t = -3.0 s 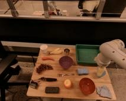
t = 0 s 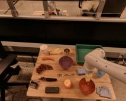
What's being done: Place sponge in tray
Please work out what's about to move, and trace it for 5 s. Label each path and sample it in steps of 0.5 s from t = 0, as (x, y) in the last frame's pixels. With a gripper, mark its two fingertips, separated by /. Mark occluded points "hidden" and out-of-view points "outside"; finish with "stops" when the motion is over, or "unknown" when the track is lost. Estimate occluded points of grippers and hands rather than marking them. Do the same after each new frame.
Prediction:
robot's right gripper: (87, 80)/(84, 66) (86, 77)/(83, 63) (86, 75)/(83, 61) (87, 72)/(84, 58) (86, 73)/(84, 60) (86, 75)/(84, 62) (86, 76)/(84, 64) (85, 77)/(83, 64) (83, 75)/(81, 62) (84, 74)/(82, 61) (85, 74)/(83, 61)

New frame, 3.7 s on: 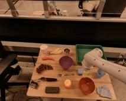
blue sponge: (83, 72) (83, 72) (83, 72) (83, 72) (83, 72) (83, 72) (83, 72) (83, 71) (84, 71) (85, 71) (85, 71)
robot's right gripper: (84, 76)/(82, 63) (83, 75)/(81, 62) (84, 74)/(82, 61) (85, 75)/(83, 62) (85, 76)/(84, 63) (87, 77)/(86, 65) (88, 78)/(87, 66) (90, 80)/(89, 68) (87, 79)/(85, 67) (84, 79)/(82, 67) (83, 78)/(80, 67)

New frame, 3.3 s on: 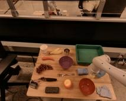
blue sponge: (83, 72) (84, 71) (84, 71) (85, 71) (86, 71) (87, 71) (87, 71) (88, 71) (89, 71) (90, 71) (91, 71)
robot's right gripper: (89, 79)/(88, 67) (89, 80)/(88, 68) (84, 79)/(82, 67) (83, 79)/(81, 67) (83, 77)/(82, 70) (83, 74)/(83, 73) (84, 74)/(84, 73) (86, 74)/(85, 73) (88, 72)/(88, 71) (90, 76)/(89, 69) (92, 74)/(91, 68)

